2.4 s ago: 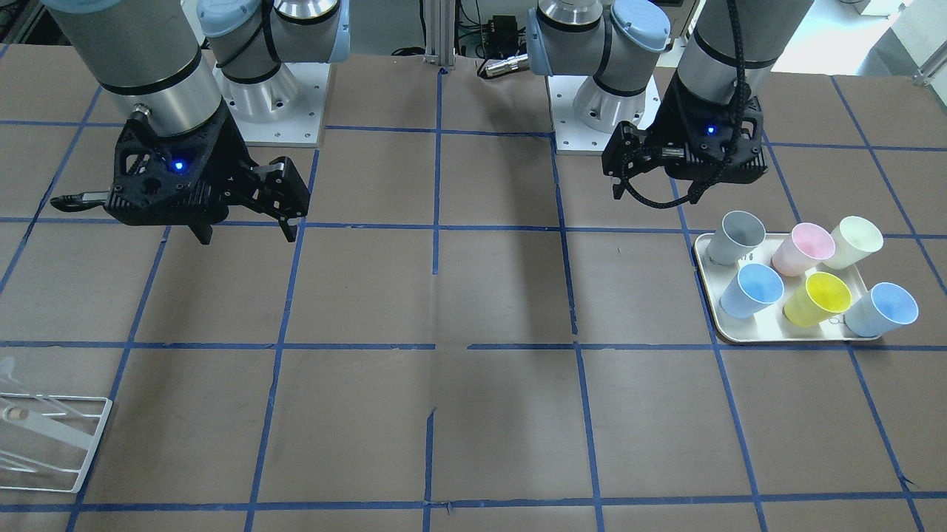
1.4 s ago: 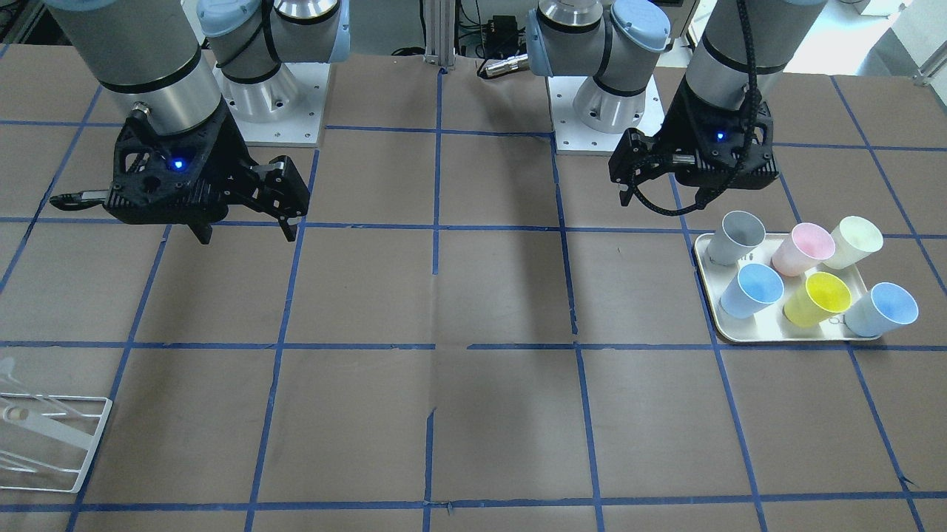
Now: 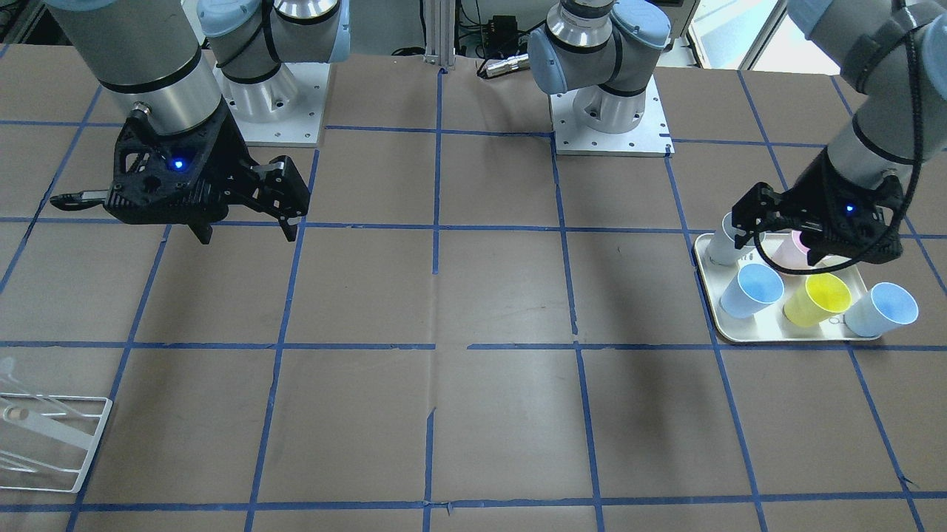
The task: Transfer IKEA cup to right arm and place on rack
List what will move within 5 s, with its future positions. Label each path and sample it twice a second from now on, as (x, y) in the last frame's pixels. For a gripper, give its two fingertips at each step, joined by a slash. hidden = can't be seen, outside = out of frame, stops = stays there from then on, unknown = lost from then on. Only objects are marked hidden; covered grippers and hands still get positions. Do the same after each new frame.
light blue cup: (752, 290) (752, 290) (752, 290) (752, 290) (751, 290) (747, 288) (742, 286) (724, 277) (657, 240) (544, 194) (430, 148)
robot's left gripper: (803, 262)/(737, 248) (857, 299)/(795, 277) (834, 310)/(781, 287) (804, 312)/(766, 291) (789, 313)/(759, 295) (777, 316)/(755, 301) (767, 313)/(766, 312) (756, 293)/(755, 293) (689, 254)/(687, 253) (555, 209)/(554, 209) (446, 163)/(446, 162)
robot's right gripper: (291, 237)/(213, 239) (291, 236)/(213, 238) (291, 237)/(213, 239) (290, 236)/(213, 238) (291, 236)/(213, 238) (291, 236)/(214, 238) (291, 236)/(214, 238) (290, 237)/(213, 239) (282, 240)/(205, 241) (203, 253)/(127, 246) (67, 221)/(5, 197)

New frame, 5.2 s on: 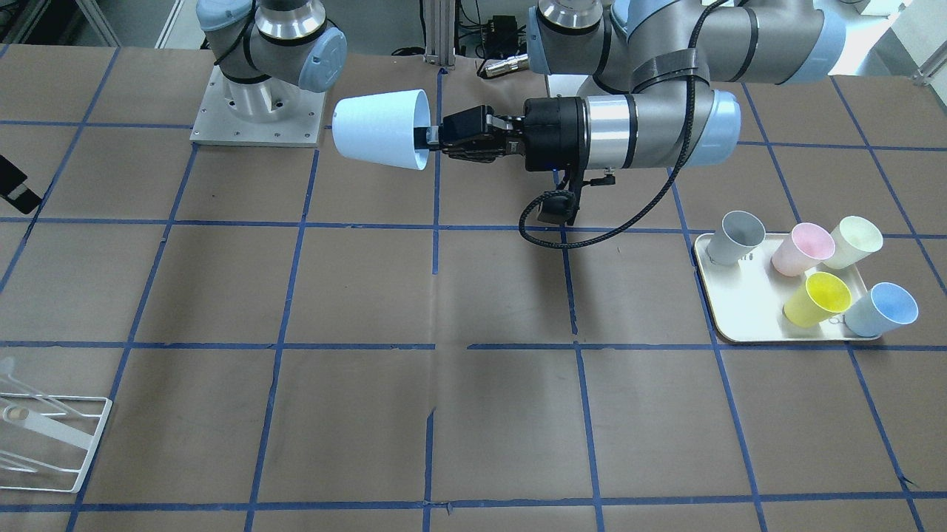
light blue cup: (382, 129) (370, 132) (362, 136) (357, 141) (352, 145) stops
robot's left gripper: (410, 145)/(410, 144) (390, 138)/(389, 137) (386, 156)/(385, 155) (376, 159)/(376, 158) stops
robot's right gripper: (35, 209)/outside (45, 189)/(21, 171) (69, 175)/(68, 164) (101, 144)/(121, 125) (120, 147)/(144, 110) (164, 159)/(181, 112) (205, 158)/(213, 112) (255, 161)/(257, 112) (297, 177)/(301, 122) (318, 179)/(322, 122) (335, 177)/(335, 119)

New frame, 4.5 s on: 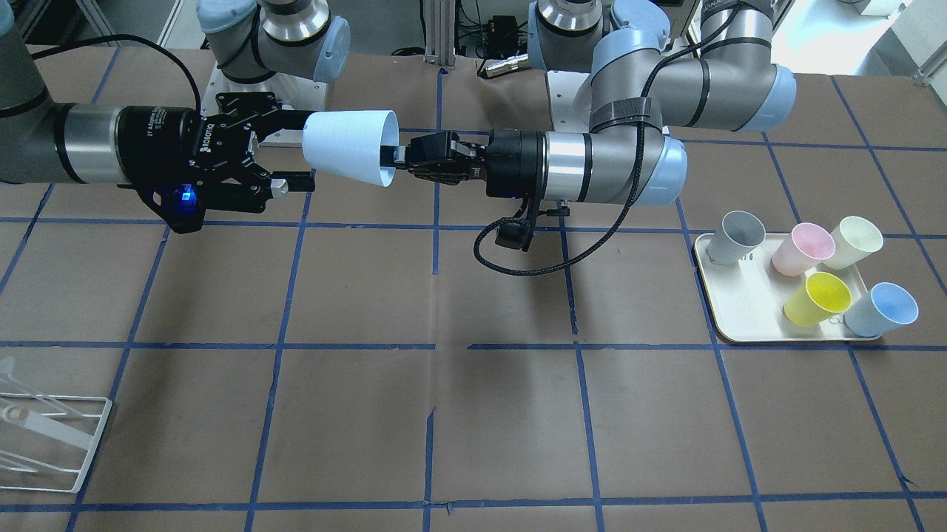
light blue cup: (351, 146) (351, 146) (351, 147) (352, 147) (353, 148) (354, 148) (350, 147) (304, 174) (247, 209) (183, 246) (97, 290)
robot's left gripper: (375, 159)/(374, 158) (375, 159)/(374, 158) (375, 159)/(375, 158) (375, 159)/(375, 158) (375, 158)/(375, 158) (380, 164)/(374, 154) (404, 178)/(393, 156) (480, 229)/(465, 218) (572, 266)/(538, 266) (671, 253)/(615, 256) (662, 210)/(597, 212)
robot's right gripper: (319, 179)/(322, 122) (336, 177)/(335, 119) (343, 177)/(340, 120) (346, 180)/(343, 127) (345, 178)/(342, 133) (344, 176)/(342, 135) (339, 176)/(337, 135) (318, 182)/(309, 152) (270, 213)/(248, 192) (169, 261)/(135, 242) (58, 299)/(5, 283)

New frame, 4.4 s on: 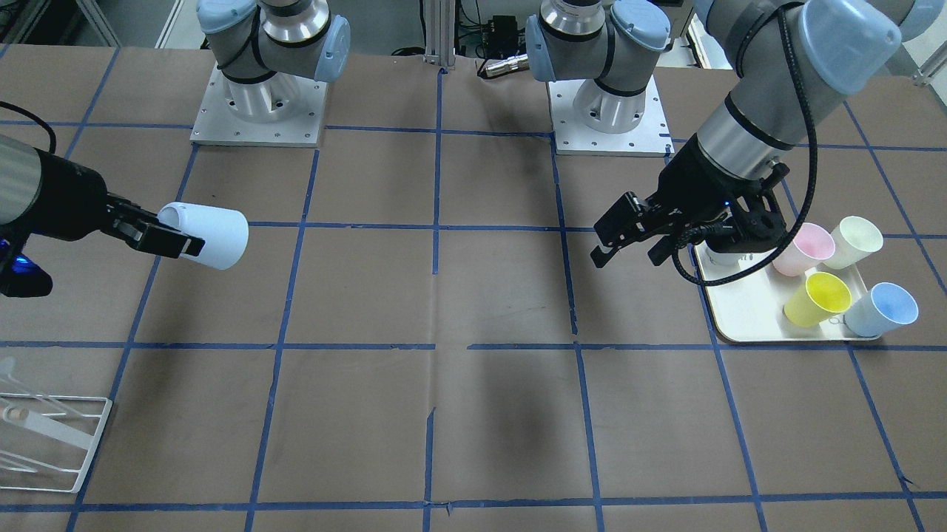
light blue cup: (206, 235) (120, 278) (34, 322) (17, 342) (24, 356) (35, 372) stops
robot's left gripper: (650, 264)/(598, 265) (670, 219)/(606, 221) (655, 197)/(588, 197) (662, 195)/(595, 193) (668, 195)/(601, 194) (666, 195)/(600, 193) (666, 194)/(600, 192) (667, 194)/(600, 192) (672, 194)/(605, 193) stops
robot's right gripper: (199, 247)/(168, 228) (85, 292)/(37, 274) (6, 322)/outside (1, 348)/outside (11, 359)/outside (15, 369)/outside (33, 338)/outside (157, 254)/(73, 239) (236, 199)/(161, 186) (239, 195)/(163, 183) (257, 206)/(180, 199)

